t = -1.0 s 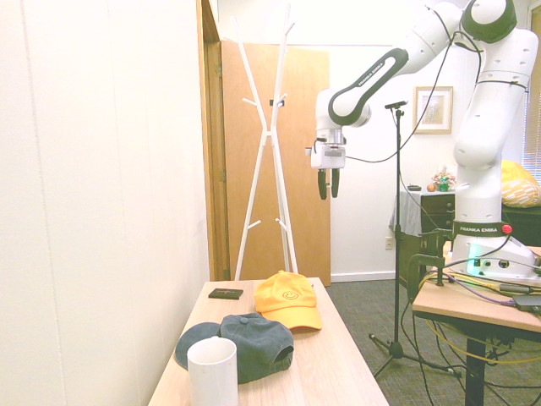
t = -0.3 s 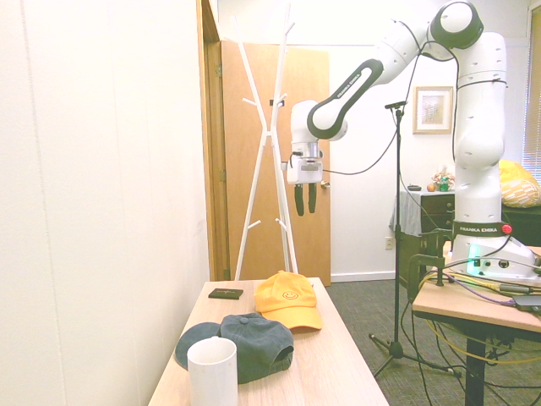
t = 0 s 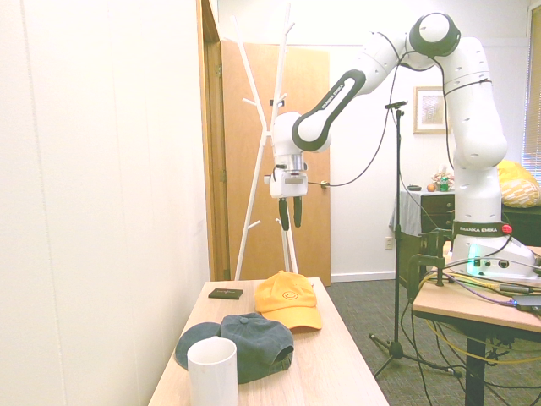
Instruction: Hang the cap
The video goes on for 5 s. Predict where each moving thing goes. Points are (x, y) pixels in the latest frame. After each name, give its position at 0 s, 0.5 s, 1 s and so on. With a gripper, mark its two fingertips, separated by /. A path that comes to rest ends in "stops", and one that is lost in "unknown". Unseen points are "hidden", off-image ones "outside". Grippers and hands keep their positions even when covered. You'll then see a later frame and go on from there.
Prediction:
yellow smiley cap: (287, 301) (287, 301) (287, 301) (287, 300) (286, 299) (285, 291) (292, 243) (293, 194) (292, 155) (287, 127) (282, 99)
robot gripper: (286, 230)/(298, 227) (277, 262)/(289, 256) (274, 279)/(286, 274) (277, 281)/(284, 277) (280, 283)/(283, 281) (280, 275)/(283, 272) (289, 221)/(292, 217) (289, 174)/(292, 172) (288, 136)/(291, 134) (283, 110)/(285, 108) (277, 83)/(280, 82)

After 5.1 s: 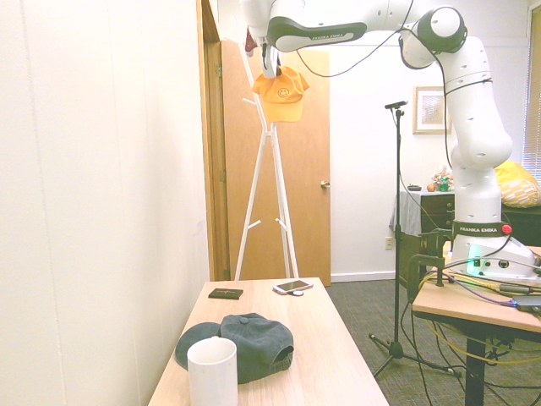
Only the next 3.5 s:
yellow smiley cap: (281, 93) (282, 98) (282, 112) (281, 116) (281, 121) (280, 124) (281, 126) (284, 131)
robot gripper: (276, 78)/(279, 77) (277, 82)/(280, 81) (277, 94)/(280, 94) (276, 98)/(280, 96) (275, 100)/(283, 95) (275, 104)/(284, 95) (273, 105)/(281, 95) (267, 105)/(275, 92)

